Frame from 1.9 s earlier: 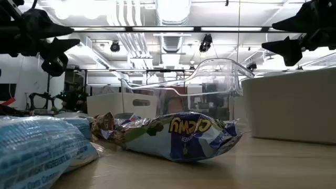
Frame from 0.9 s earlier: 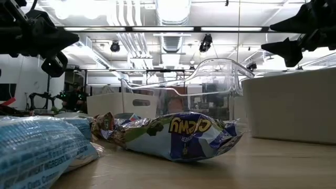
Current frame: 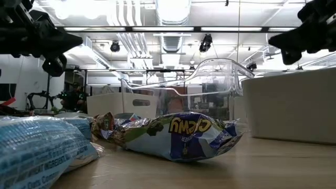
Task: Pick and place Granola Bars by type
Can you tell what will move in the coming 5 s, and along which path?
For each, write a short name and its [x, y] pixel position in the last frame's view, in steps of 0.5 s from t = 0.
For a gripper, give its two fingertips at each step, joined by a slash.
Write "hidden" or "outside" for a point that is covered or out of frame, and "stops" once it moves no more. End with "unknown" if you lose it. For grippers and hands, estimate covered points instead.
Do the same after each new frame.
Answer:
left gripper: [82, 38]/[83, 41] [82, 30]/[82, 33] [81, 22]/[81, 24] [80, 14]/[80, 16] [87, 5]/[87, 7] [98, 4]/[99, 6] [96, 14]/[96, 16] [82, 17]/[81, 19] [68, 17]/[66, 18] [56, 24]/[54, 25] [49, 31]/[47, 31]
right gripper: [269, 40]/[268, 43] [269, 42]/[269, 45] [269, 44]/[269, 47] stops

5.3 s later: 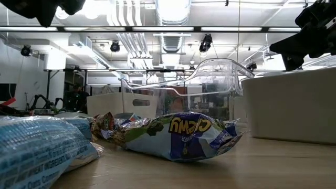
left gripper: [47, 26]/[45, 27] [49, 46]/[46, 46] [35, 57]/[32, 57] [29, 83]/[26, 83] [19, 98]/[16, 98] [23, 99]/[9, 100] [25, 100]/[5, 101] [27, 111]/[4, 112] [27, 120]/[3, 122] [24, 125]/[4, 125] [19, 125]/[7, 125]

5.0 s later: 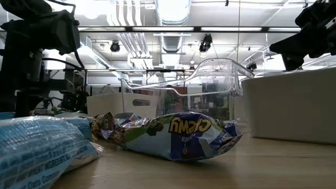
blue and red granola bar: [6, 120] [7, 118] [11, 107] [29, 82] [65, 66] [93, 55] [105, 60] [108, 73] [109, 79] [109, 80] hidden
left gripper: [19, 125]/[7, 125] [20, 123]/[10, 123] [26, 113]/[16, 112] [47, 90]/[40, 89] [82, 70]/[76, 69] [108, 57]/[103, 56] [117, 62]/[114, 61] [120, 77]/[117, 76] [121, 82]/[118, 81] [119, 84]/[118, 83] [117, 84]/[118, 83]

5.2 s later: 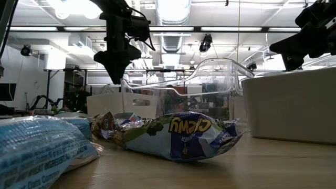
left gripper: [116, 85]/[119, 83] [128, 81]/[131, 82] [129, 82]/[139, 83] [131, 86]/[141, 86] [131, 88]/[141, 89] [129, 93]/[140, 93] [132, 95]/[143, 95] [131, 98]/[142, 98] [131, 99]/[141, 99] [132, 99]/[139, 99] [131, 98]/[136, 98]

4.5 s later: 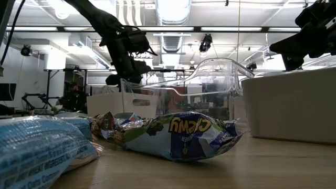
left gripper: [132, 99]/[139, 99] [131, 98]/[136, 98] [133, 93]/[137, 93] [138, 89]/[141, 89] [137, 90]/[142, 90] [133, 92]/[141, 92] [129, 94]/[141, 94] [127, 99]/[140, 99] [127, 100]/[139, 100] [129, 100]/[136, 100] [131, 100]/[134, 100]

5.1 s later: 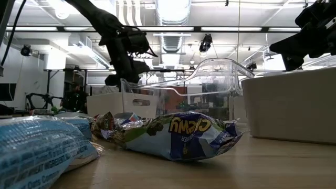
left gripper: [131, 100]/[134, 100] [125, 98]/[128, 98] [120, 97]/[123, 97] [119, 97]/[124, 96] [119, 96]/[124, 95] [118, 96]/[125, 95] [118, 96]/[126, 95] [121, 92]/[127, 91] [126, 85]/[130, 84] [123, 60]/[125, 59] [108, 33]/[111, 32]

